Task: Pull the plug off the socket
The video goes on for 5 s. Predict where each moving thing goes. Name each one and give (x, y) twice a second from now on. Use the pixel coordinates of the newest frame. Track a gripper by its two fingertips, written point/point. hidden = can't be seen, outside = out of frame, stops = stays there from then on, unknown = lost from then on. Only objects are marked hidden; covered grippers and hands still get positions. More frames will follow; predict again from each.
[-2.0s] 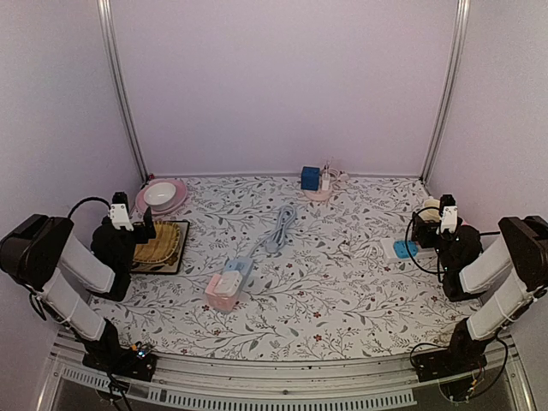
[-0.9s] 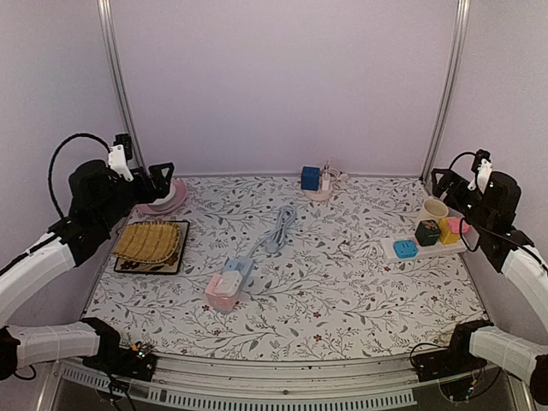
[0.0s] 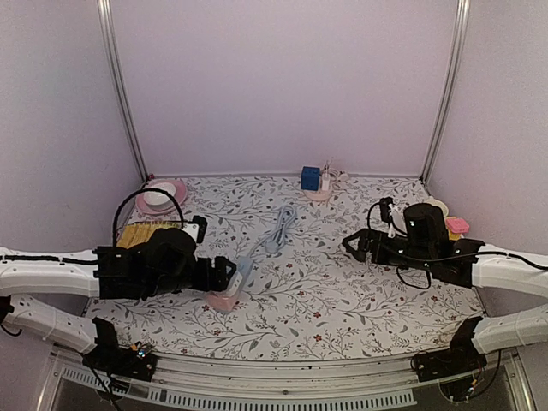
white plug adapter: (228, 283) (227, 284) (227, 284) (235, 286) (250, 287) (263, 281) (276, 266) (323, 281) (333, 301) (329, 304) (329, 304)
pale pink cube socket: (222, 295) (221, 295) (221, 295) (227, 296) (241, 297) (250, 297) (250, 296) (251, 297) hidden hidden hidden
small light blue plug: (235, 266) (234, 267) (234, 267) (236, 267) (246, 267) (254, 268) (254, 268) (256, 268) (257, 268) (257, 268) hidden
light blue power strip: (234, 283) (234, 283) (234, 283) (237, 283) (248, 283) (256, 285) (256, 285) (256, 285) (257, 285) (257, 285) hidden
robot's left gripper: (204, 265)/(235, 268) (179, 290)/(206, 284) (185, 287)/(206, 281) (209, 286)/(218, 284) (234, 292)/(243, 290) (236, 290)/(244, 288) (235, 290)/(247, 288) (239, 286)/(268, 287) (235, 289)/(268, 294) (238, 290)/(266, 294) (242, 292)/(266, 297)
robot's right gripper: (342, 243)/(367, 248) (250, 271)/(274, 274) (226, 285)/(241, 290) (227, 291)/(235, 294) (258, 293)/(262, 295) (259, 280)/(262, 282) (277, 267)/(280, 270) (333, 281)/(336, 283) (348, 290)/(357, 296) (340, 283)/(355, 292) (322, 282)/(340, 288)

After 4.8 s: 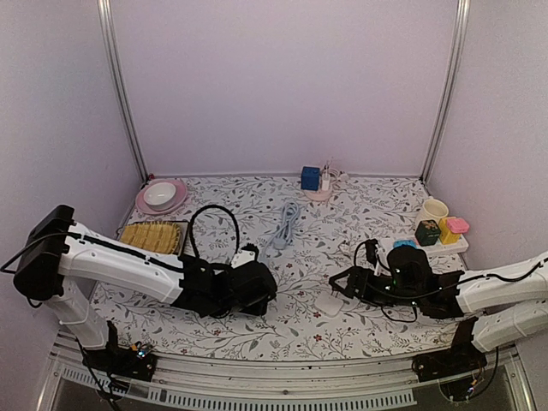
pale pink cube socket: hidden (259, 305) (263, 312) (268, 309) (272, 309) (269, 306) (264, 299) (256, 290) (220, 290) (204, 291) (191, 294)
small light blue plug: hidden (265, 280) (274, 288) (278, 284) (281, 281) (279, 277) (284, 279) (298, 290) (300, 293) stops
light blue power strip: hidden (271, 296) (281, 306) (286, 303) (289, 298) (288, 293) (293, 296) (311, 304) (313, 305) stops
robot's left gripper: (241, 290)/(266, 295) (247, 299)/(268, 304) (253, 305)/(270, 309) (261, 302)/(277, 307) (264, 303)/(282, 309) (256, 298)/(272, 306) (254, 293)/(271, 302) (246, 283)/(265, 289) (202, 288)/(220, 284) (190, 290)/(213, 282) (172, 286)/(196, 277)
robot's right gripper: (330, 281)/(347, 289) (307, 283)/(326, 288) (287, 291)/(306, 295) (288, 291)/(297, 295) (295, 284)/(302, 287) (293, 279)/(300, 282) (294, 277)/(302, 279) (312, 285)/(320, 287) (314, 288)/(322, 289) stops

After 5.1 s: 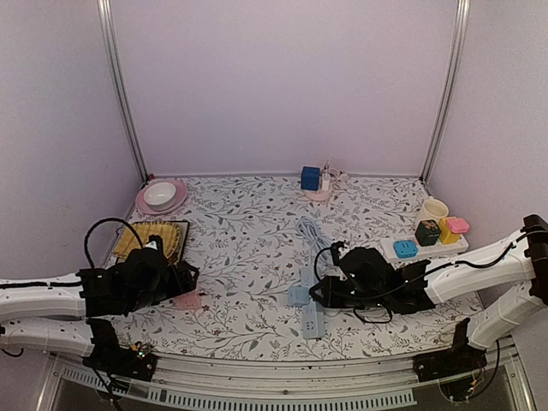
small light blue plug: (298, 295) (294, 297) (288, 297) (284, 298) (278, 298) (274, 298) (270, 298) (269, 298) (268, 299) (264, 295) (262, 291)
light blue power strip: (312, 308) (307, 309) (300, 309) (296, 311) (290, 311) (285, 311) (281, 312) (279, 312) (277, 311) (275, 307) (294, 298)
robot's left gripper: (174, 281)/(198, 272) (227, 285)/(254, 284) (262, 292)/(286, 291) (276, 297)/(287, 296) (274, 297)/(282, 296) (269, 297)/(277, 296) (265, 296)/(272, 296) (265, 298)/(273, 298) (264, 298)/(272, 298) (260, 295)/(268, 295) (258, 284)/(265, 284)
robot's right gripper: (312, 291)/(319, 291) (306, 293)/(314, 293) (299, 291)/(307, 291) (292, 292)/(300, 291) (291, 292)/(299, 291) (288, 292)/(295, 292) (284, 292)/(292, 292) (285, 295)/(292, 295) (284, 295)/(291, 295) (280, 292)/(287, 293) (304, 283)/(306, 283)

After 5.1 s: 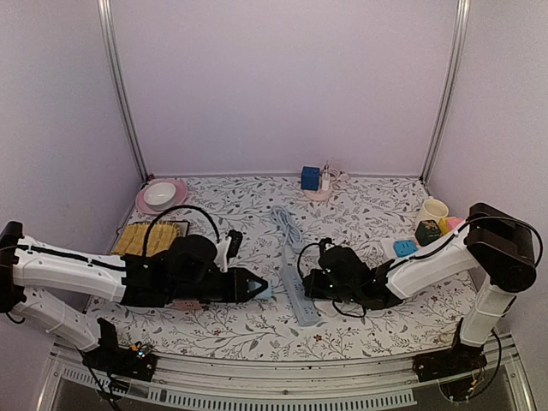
white plug adapter: (328, 307) (342, 315) (356, 323) (361, 326) stops
small light blue plug: (261, 290) (259, 303) (256, 318) (255, 325) stops
light blue power strip: (300, 296) (301, 297) (301, 297) (301, 297) (301, 297) (301, 297) (301, 297) (301, 297) (299, 297) (289, 293) (275, 287)
white power strip: (424, 248) (424, 248) (424, 248) (424, 248) (424, 248) (424, 248) (424, 248) (421, 248) (403, 248) (362, 254) (318, 262)
bright blue adapter: (405, 248) (405, 248) (405, 248) (405, 248) (405, 248) (405, 248) (405, 248) (402, 248) (381, 248) (334, 253) (284, 252)
dark green cube socket: (427, 233) (427, 233) (427, 233) (427, 233) hidden hidden (427, 233) (424, 233) (406, 233) (364, 240) (319, 247)
yellow cube socket: (450, 230) (450, 230) (450, 230) (450, 230) hidden hidden (450, 230) (447, 231) (429, 233) (390, 243) (347, 258)
bright pink plug adapter: (457, 225) (457, 225) (457, 225) (457, 225) (457, 225) (457, 225) (457, 225) (454, 225) (435, 227) (394, 237) (346, 251)
robot's left gripper: (258, 285)/(265, 284) (259, 302)/(268, 301) (257, 303)/(272, 303) (254, 293)/(271, 293) (250, 284)/(266, 283) (242, 281)/(259, 281) (242, 284)/(259, 284) (240, 286)/(258, 286) (241, 287)/(258, 288) (244, 291)/(261, 292) (250, 290)/(267, 291)
robot's right gripper: (306, 282)/(307, 283) (313, 286)/(321, 287) (307, 284)/(325, 285) (336, 257)/(367, 261) (393, 225)/(419, 239) (437, 207)/(460, 226) (463, 192)/(483, 214) (453, 203)/(467, 222) (437, 218)/(447, 228) (392, 233)/(404, 240) (339, 256)/(355, 259)

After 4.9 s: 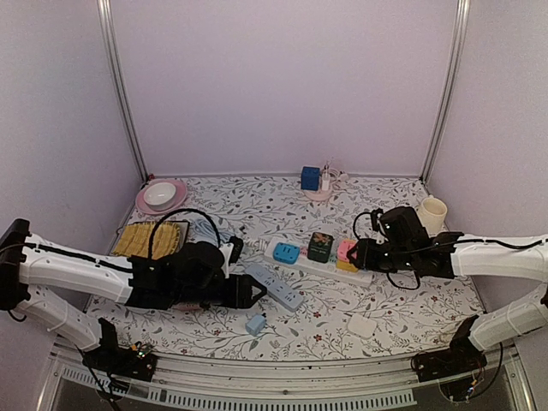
white power strip: (319, 262) (311, 261) (311, 261) (311, 261) (312, 260) (317, 252) (310, 271) (309, 277) (308, 282) stops
bright blue adapter: (286, 253) (277, 249) (277, 249) (277, 249) (279, 246) (291, 227) (280, 244) (281, 248) stops
dark green cube socket: (320, 247) (311, 247) (311, 247) (311, 246) (312, 244) (316, 236) (306, 253) (305, 259) (307, 264) stops
yellow cube socket: (348, 258) (339, 259) hidden hidden hidden (335, 258) (326, 276) (323, 284) (325, 291) stops
bright pink plug adapter: (348, 251) (338, 252) (338, 252) hidden hidden hidden (331, 259) (330, 270) (330, 274) (328, 265) (344, 243)
robot's left gripper: (248, 290)/(266, 291) (252, 289)/(269, 289) (251, 287)/(269, 287) (251, 287)/(268, 287) (249, 287)/(267, 287) (249, 288)/(267, 288) (268, 287)/(286, 287) (297, 281)/(315, 280) (301, 285)/(318, 284) (306, 292)/(324, 290) (305, 293)/(323, 291)
robot's right gripper: (347, 255)/(361, 258) (335, 243)/(363, 242) (324, 268)/(352, 252) (337, 263)/(362, 245) (340, 249)/(353, 239) (337, 244)/(343, 240) (332, 259)/(338, 256) (328, 273)/(334, 272) (331, 279)/(336, 278) (324, 266)/(329, 266) (347, 240)/(352, 240)

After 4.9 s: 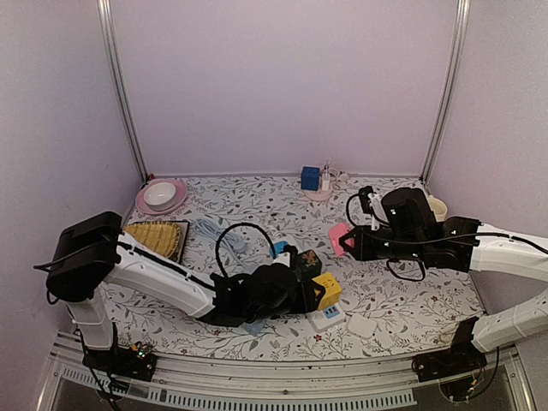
yellow cube socket: (325, 290) (325, 290) (325, 290) (325, 290) (324, 291) (324, 291) (325, 294) (325, 298) (327, 288) (342, 275) (367, 272)
bright pink plug adapter: (342, 239) (359, 274) (361, 282) (362, 283) hidden hidden hidden hidden hidden hidden hidden
robot's left gripper: (305, 292)/(323, 291) (286, 299)/(304, 299) (287, 298)/(305, 298) (286, 298)/(304, 297) (282, 295)/(300, 294) (280, 262)/(298, 258) (289, 259)/(308, 256) (290, 268)/(309, 267) (292, 268)/(311, 267) (292, 270)/(311, 269) (292, 274)/(312, 274)
robot's right gripper: (341, 241)/(346, 241) (360, 272)/(365, 272) (360, 281)/(371, 281) (353, 274)/(374, 272) (321, 293)/(348, 281) (314, 298)/(338, 286) (315, 300)/(335, 290) (316, 306)/(336, 296) (318, 294)/(339, 284) (344, 258)/(365, 254) (388, 266)/(407, 268)

